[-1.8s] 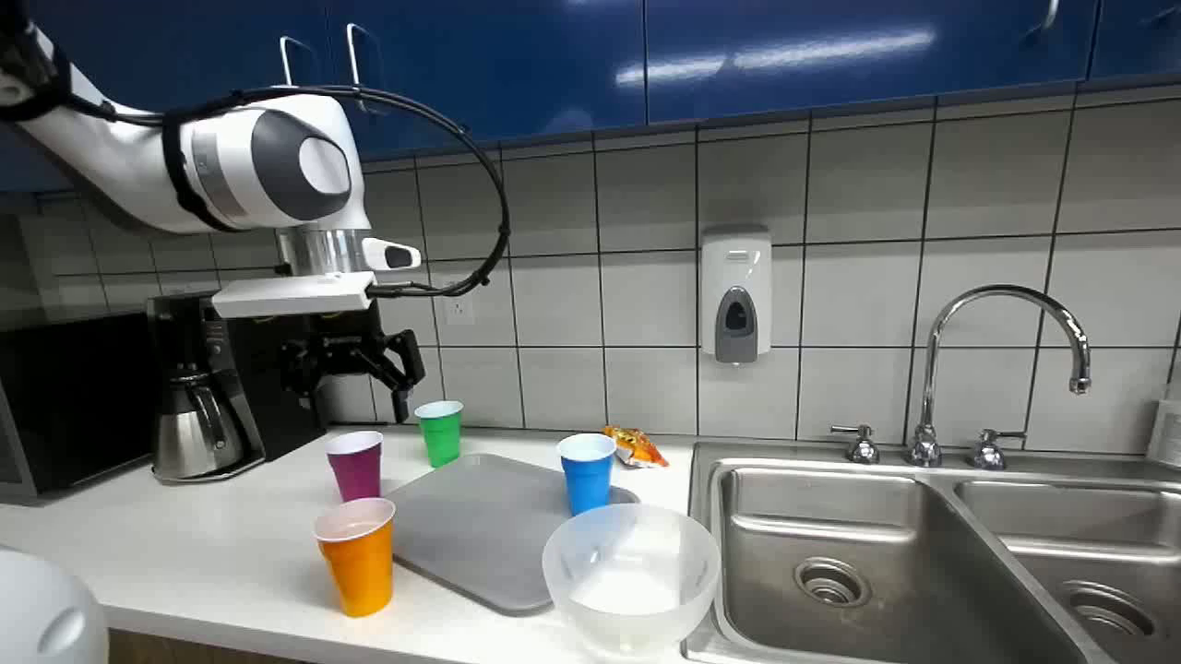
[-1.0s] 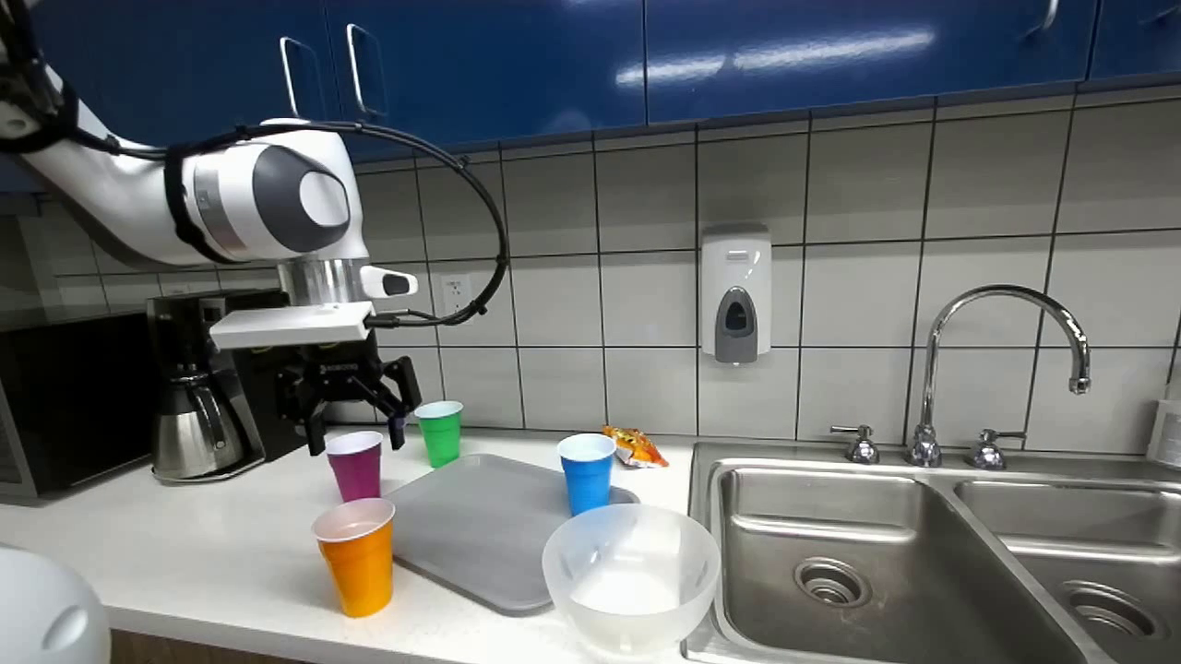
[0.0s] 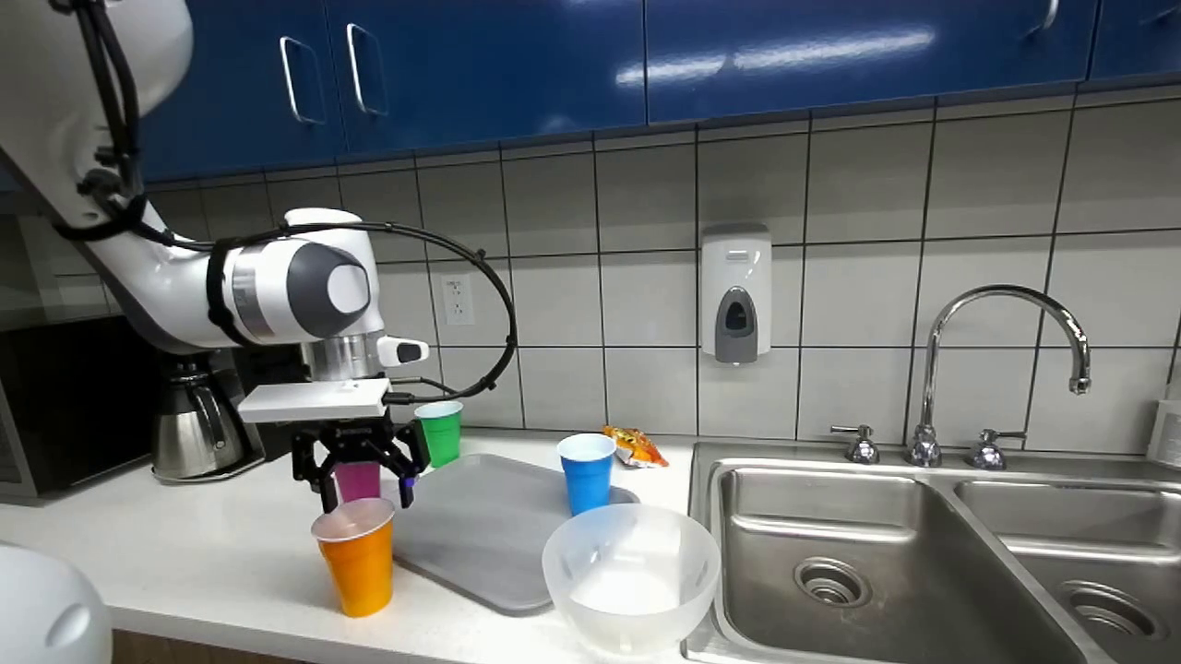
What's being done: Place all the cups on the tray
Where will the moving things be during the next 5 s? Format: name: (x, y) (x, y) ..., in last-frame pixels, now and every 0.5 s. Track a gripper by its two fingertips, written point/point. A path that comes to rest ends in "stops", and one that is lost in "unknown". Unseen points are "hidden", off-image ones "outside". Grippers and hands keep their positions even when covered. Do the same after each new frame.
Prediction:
orange cup: (358, 555) (356, 556) (354, 558) (352, 559) (352, 557) (355, 537) (370, 501) (406, 496) (435, 509) (453, 510) (461, 511)
gripper: (406, 502)/(334, 509) (413, 515)/(342, 522) (410, 533)/(355, 538) (391, 544)/(377, 546) (384, 545)/(383, 545) (384, 527)/(382, 527) (400, 486)/(398, 486) (436, 487)/(435, 487) (465, 506)/(463, 506) (481, 504)/(480, 504) (495, 509)/(475, 507)

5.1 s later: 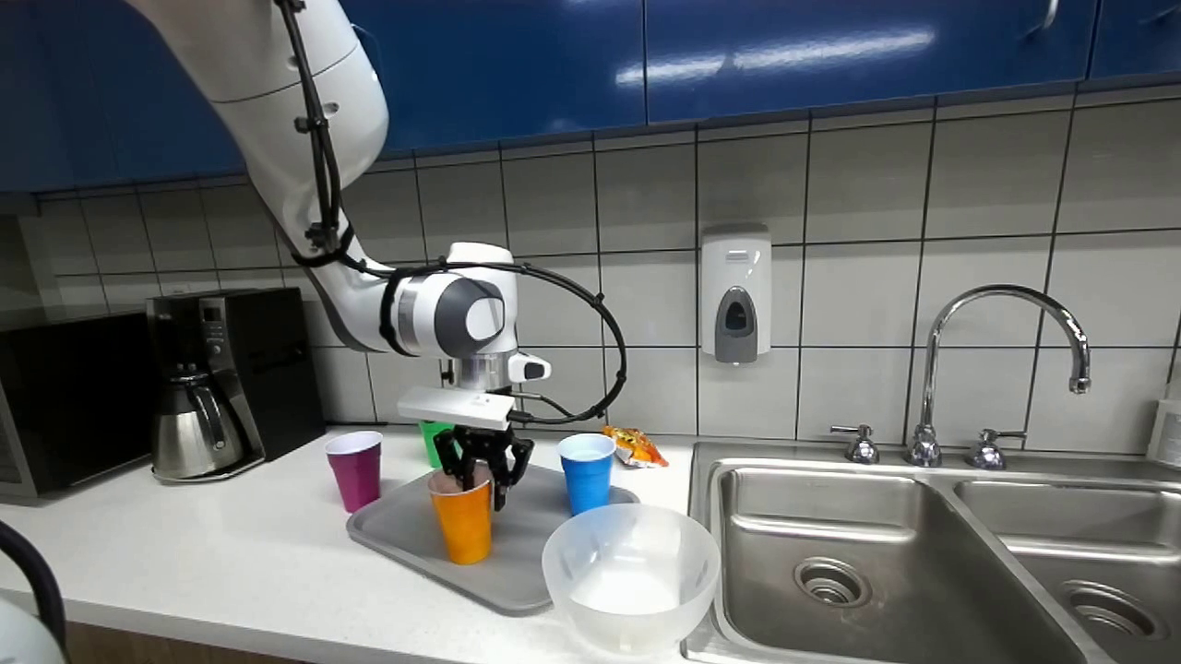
gripper: (499, 508)/(471, 504) (515, 468)/(456, 463) (501, 445)/(442, 442) (460, 438)/(402, 437) (438, 446)/(384, 445) (424, 443)/(372, 440) (410, 437)/(359, 435) (399, 438)/(348, 439) (407, 448)/(357, 451) (395, 458)/(373, 460) (380, 457)/(378, 457)

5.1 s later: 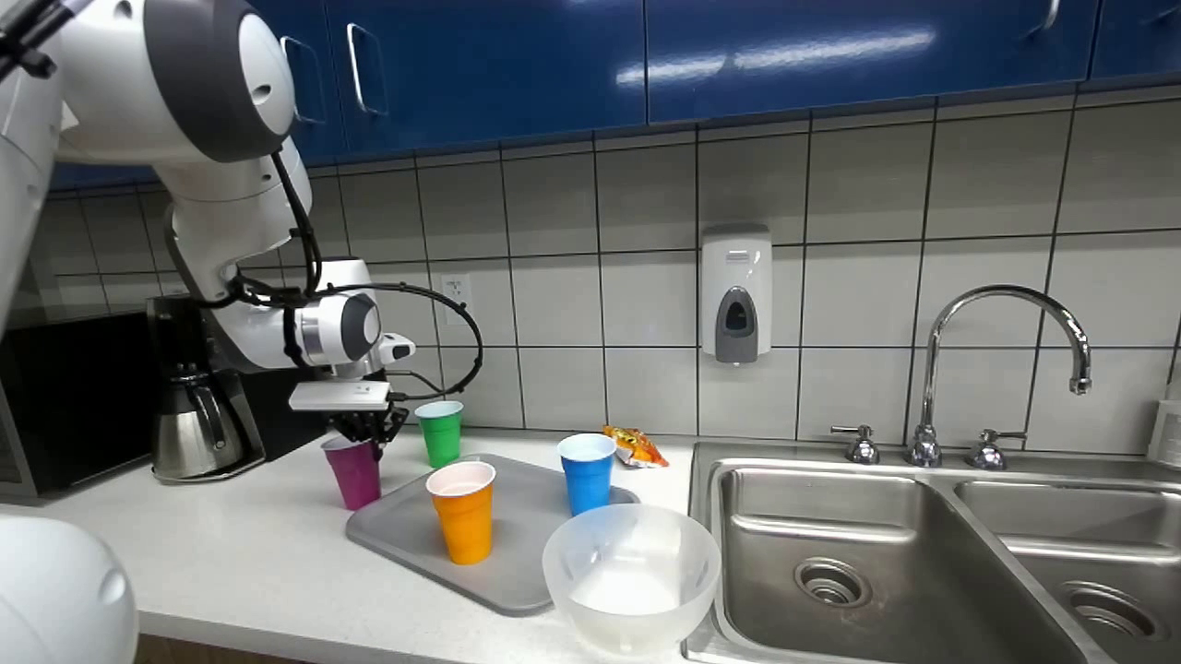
purple cup: (354, 470) (349, 458) (356, 439) (366, 454) (375, 469) (384, 483) stops
gripper: (380, 457)/(377, 457) (374, 443)/(372, 444) (382, 426)/(380, 426) (402, 446)/(400, 446) (411, 462)/(408, 462) (411, 468)/(409, 468) (421, 469)/(398, 471) (437, 459)/(385, 463) (443, 442)/(388, 448) (447, 423)/(392, 428) (448, 417)/(395, 423)

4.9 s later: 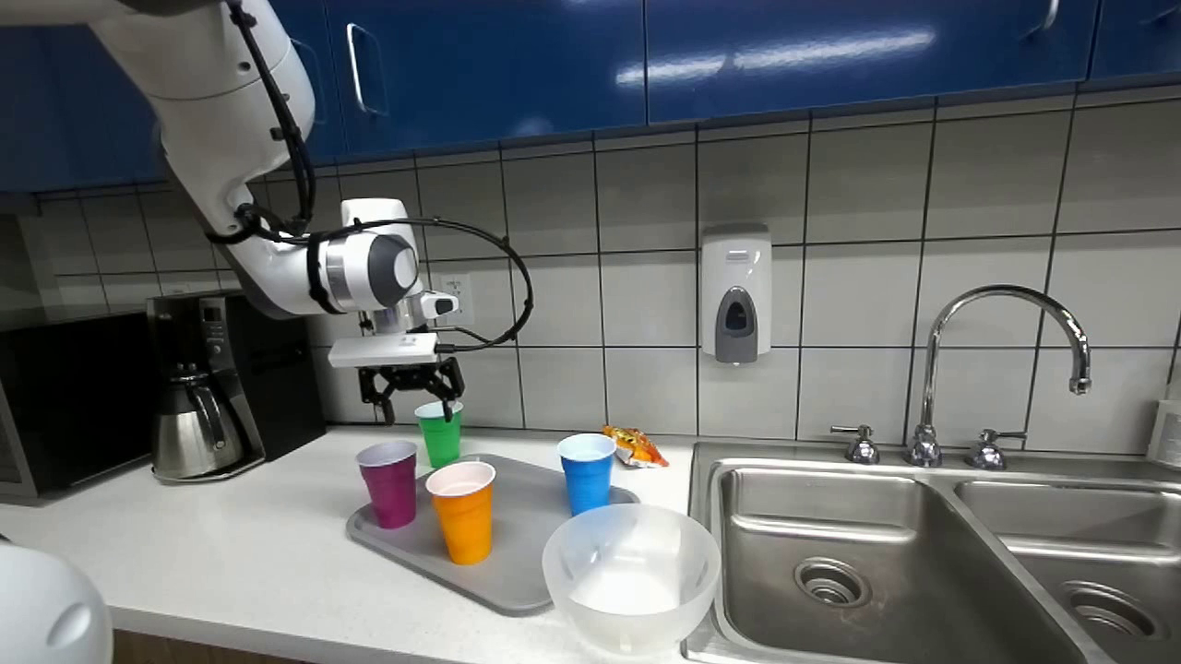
gripper: (448, 419)/(394, 424) (454, 415)/(403, 419) (465, 414)/(416, 417) (468, 409)/(423, 412) (468, 402)/(425, 405) (476, 407)/(434, 410) (482, 415)/(441, 418) (481, 419)/(448, 422) (470, 422)/(461, 423) (461, 417)/(459, 417) (459, 416)/(457, 416)

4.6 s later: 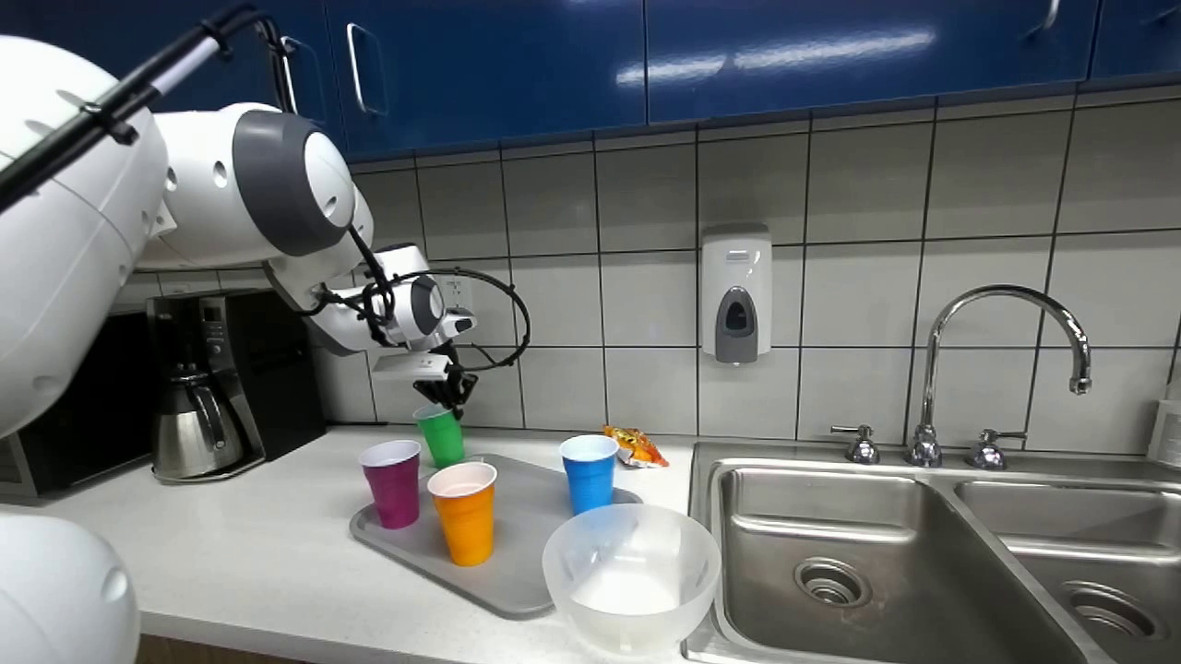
green cup: (441, 435) (440, 433) (439, 430) (443, 424) (446, 419) (448, 418) (451, 431) (459, 444) (463, 448) (470, 452) (474, 450)
gripper: (460, 417)/(458, 417) (459, 416)/(457, 416) (457, 409)/(455, 409) (457, 397)/(455, 397) (465, 393)/(463, 393) (467, 398)/(465, 398) (471, 411)/(469, 411) (482, 425)/(480, 425) (485, 431)/(483, 431) (493, 434)/(482, 433) (505, 432)/(470, 429)

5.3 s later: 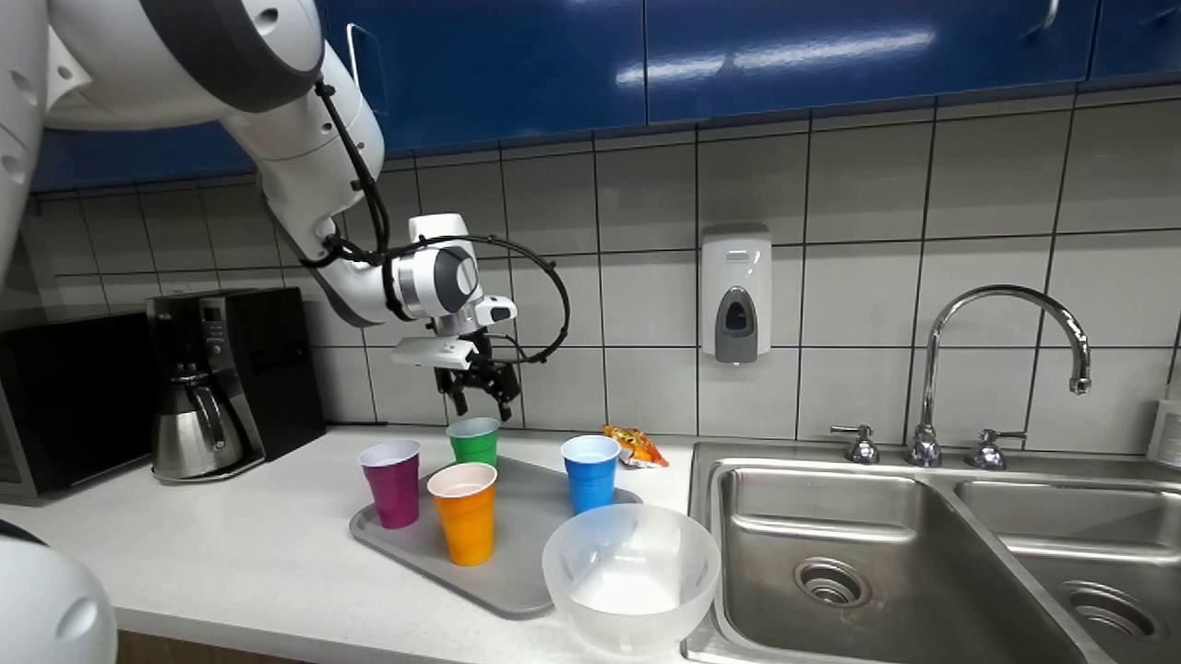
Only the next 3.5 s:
gripper: (507, 418)/(465, 415) (499, 408)/(456, 405) (485, 409)/(438, 406) (466, 407)/(416, 407) (442, 413)/(387, 415) (424, 410)/(362, 415) (416, 423)/(348, 430) (413, 430)/(339, 438)

